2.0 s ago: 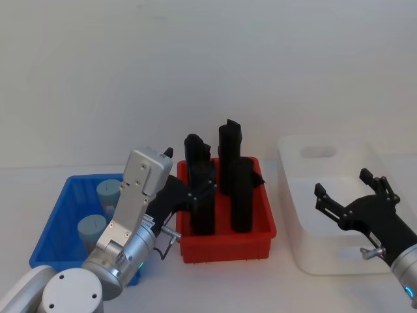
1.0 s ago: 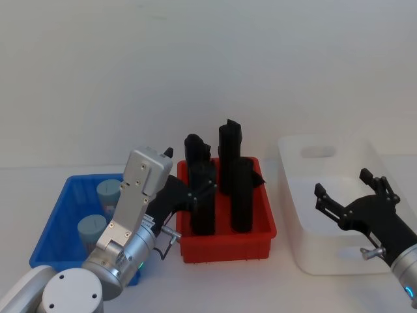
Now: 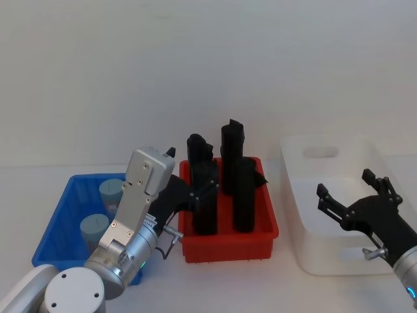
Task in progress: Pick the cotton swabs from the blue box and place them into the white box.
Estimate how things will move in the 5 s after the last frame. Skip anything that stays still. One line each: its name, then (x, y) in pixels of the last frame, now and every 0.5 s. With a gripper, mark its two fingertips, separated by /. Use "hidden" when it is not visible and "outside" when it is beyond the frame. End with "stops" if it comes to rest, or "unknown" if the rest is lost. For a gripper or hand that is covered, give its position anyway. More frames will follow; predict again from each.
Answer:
black bag roll: (242, 194) (242, 194) (242, 194) (242, 194) (242, 194) (242, 194) (242, 194) (242, 194) (242, 194) (242, 194) (243, 180)
robot's right gripper: (319, 188)/(362, 174) (319, 188)/(362, 174) (317, 188)/(360, 174) (287, 188)/(326, 171) (264, 179)/(298, 157) (254, 174)/(284, 152) (247, 179)/(275, 157) (236, 183)/(263, 162) (230, 187)/(256, 166) (232, 185)/(249, 172) (234, 172)/(246, 163)

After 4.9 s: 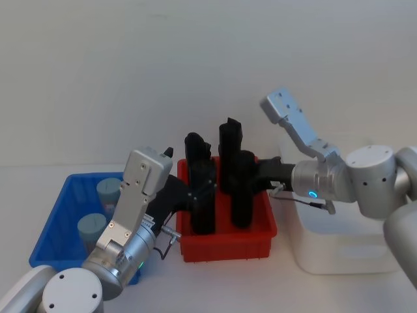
black bag roll: (242, 189) (247, 145) (272, 104) (310, 89) (343, 119) (358, 173) (352, 193) (347, 199) stops
robot's left gripper: (171, 154)/(212, 175) (171, 154)/(212, 175) (171, 154)/(212, 175) (171, 154)/(212, 175) (171, 154)/(212, 175) (171, 154)/(212, 175) (159, 148)/(202, 169) (100, 152)/(145, 172) (59, 185)/(105, 202) (58, 212)/(99, 228) (63, 216)/(103, 232)
robot's right gripper: (234, 178)/(246, 169) (239, 136)/(252, 128) (266, 88)/(282, 80) (303, 80)/(322, 74) (336, 111)/(356, 106) (346, 147)/(385, 143) (351, 161)/(395, 157) (353, 165)/(398, 161) stops

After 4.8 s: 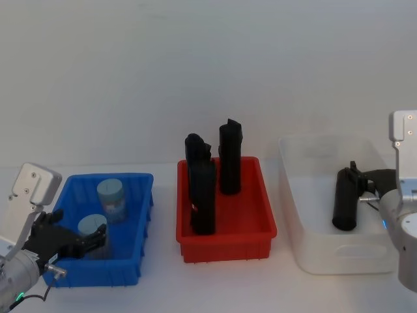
cotton swab jar with blue lid: (95, 238) (95, 238) (95, 238) (95, 238) (95, 238) (94, 237) (91, 236) (93, 219) (95, 203) (98, 186) (131, 156)
robot's left gripper: (61, 216)/(101, 231) (70, 216)/(109, 232) (75, 216)/(113, 231) (74, 217)/(111, 232) (73, 219)/(110, 233) (72, 221)/(110, 234) (77, 223)/(104, 232) (78, 224)/(104, 232) (76, 208)/(104, 217) (85, 170)/(114, 181) (119, 135)/(150, 150)
robot's right gripper: (354, 166)/(398, 163) (354, 166)/(398, 163) (354, 166)/(398, 163) (354, 166)/(398, 163) (354, 166)/(398, 163) (354, 166)/(398, 163) (354, 166)/(398, 163) (354, 166)/(398, 163) (354, 166)/(398, 163) (354, 165)/(398, 162) (342, 148)/(387, 141)

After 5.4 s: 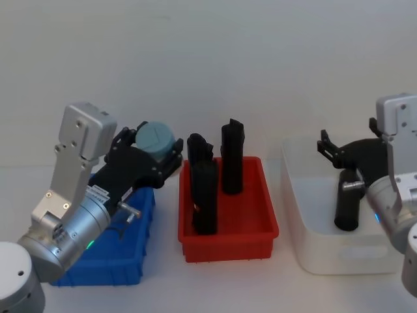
cotton swab jar with blue lid: (161, 149) (180, 150) (189, 145) (207, 138) (218, 140) (227, 144) (233, 147) (236, 150) (240, 149) (244, 147) (248, 145)
robot's left gripper: (145, 130)/(176, 146) (165, 130)/(195, 147) (177, 125)/(207, 141) (196, 118)/(225, 134) (207, 120)/(236, 137) (217, 124)/(245, 142) (223, 128)/(251, 146) (224, 130)/(252, 148) (224, 131)/(252, 148) (221, 129)/(255, 150) (218, 128)/(258, 152)
robot's right gripper: (322, 134)/(367, 122) (300, 133)/(344, 116) (282, 157)/(321, 133) (253, 180)/(287, 148) (238, 185)/(270, 151) (231, 180)/(264, 145) (227, 175)/(260, 140) (225, 174)/(255, 142) (229, 168)/(248, 147) (228, 169)/(248, 147) (238, 164)/(259, 144)

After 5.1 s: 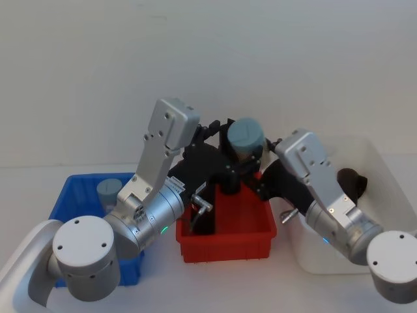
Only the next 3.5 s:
cotton swab jar with blue lid: (248, 145) (288, 138) (327, 131) (347, 125) (328, 176) (317, 206) (314, 211) (313, 211)
robot's right gripper: (242, 163)/(264, 143) (280, 150)/(305, 136) (322, 142)/(349, 132) (333, 138)/(361, 131) (309, 138)/(339, 126) (296, 141)/(335, 123) stops

